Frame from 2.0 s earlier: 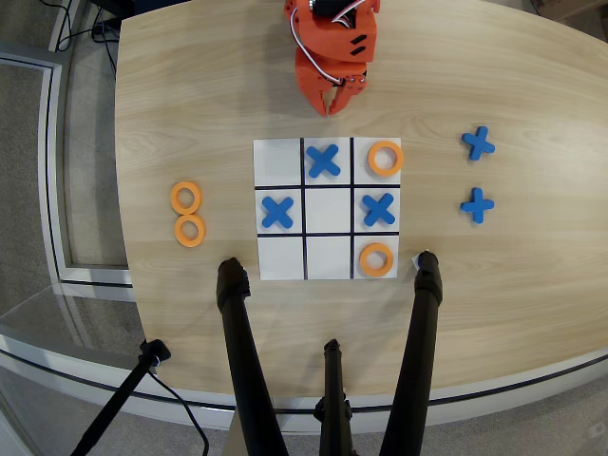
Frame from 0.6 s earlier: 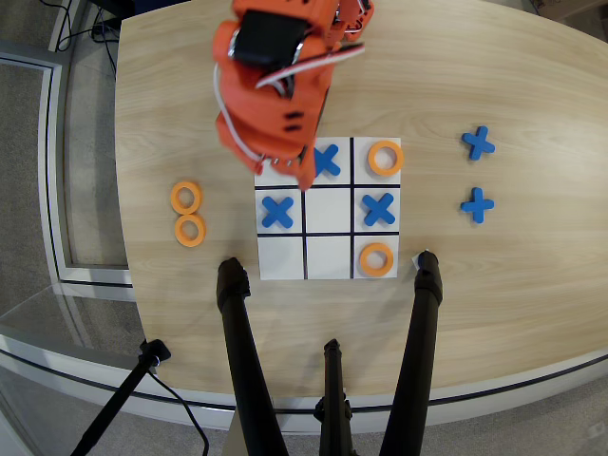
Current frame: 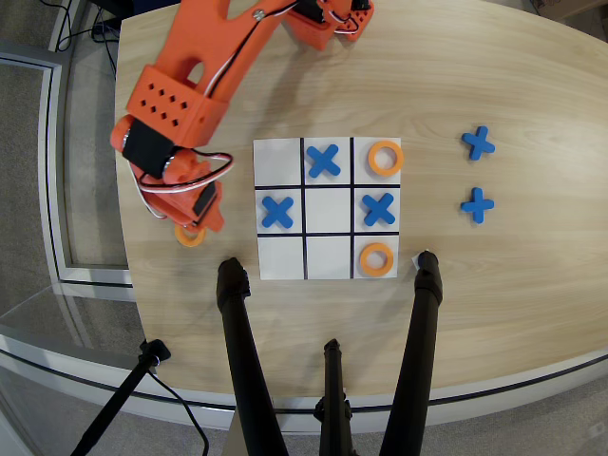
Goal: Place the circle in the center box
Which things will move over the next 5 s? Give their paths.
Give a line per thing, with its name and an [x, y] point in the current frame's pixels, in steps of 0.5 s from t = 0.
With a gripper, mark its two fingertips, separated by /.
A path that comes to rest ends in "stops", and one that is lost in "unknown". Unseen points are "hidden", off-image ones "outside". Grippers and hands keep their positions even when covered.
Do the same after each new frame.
orange ring: hidden hidden hidden hidden hidden hidden hidden hidden hidden [196, 158] [211, 157]
gripper: [190, 202]/[219, 222] [190, 198]/[216, 217] [189, 197]/[214, 215] [188, 195]/[213, 212] [190, 195]/[214, 212] [193, 193]/[217, 210] [195, 182]/[219, 199] [201, 167]/[226, 184] [210, 155]/[230, 169] [212, 153]/[214, 155] [213, 154]/[216, 156]

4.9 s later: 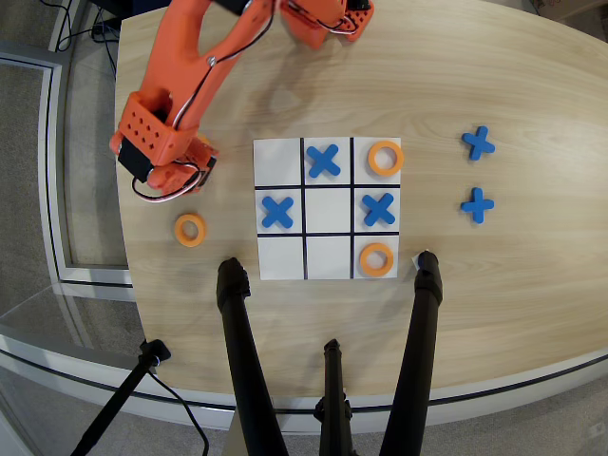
orange ring: [196, 151] [272, 179] [349, 207] [340, 209] [330, 210] [326, 211] [325, 212] hidden [325, 212] stops
gripper: [209, 152]/[212, 154] [280, 185]/[284, 187] [362, 200]/[366, 201] [343, 206]/[346, 207] [340, 208]/[343, 209] [338, 208]/[342, 209] [337, 208]/[348, 211] [332, 221]/[346, 224] [332, 151]/[348, 153] [329, 120]/[343, 121] [329, 123]/[342, 124]

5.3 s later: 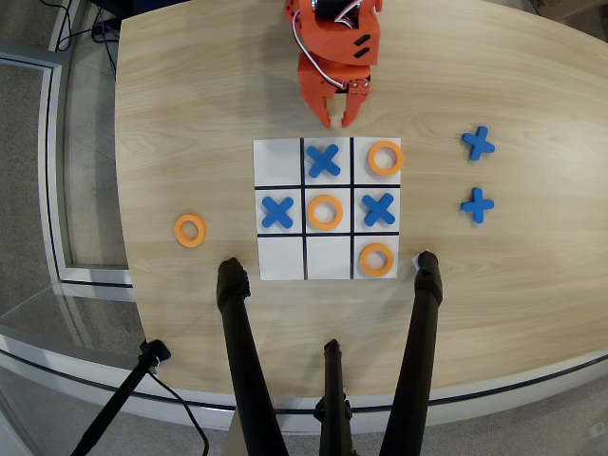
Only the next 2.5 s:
gripper: [328, 118]/[333, 118] [298, 103]/[298, 103] [241, 48]/[241, 48] [239, 20]/[239, 20] stops

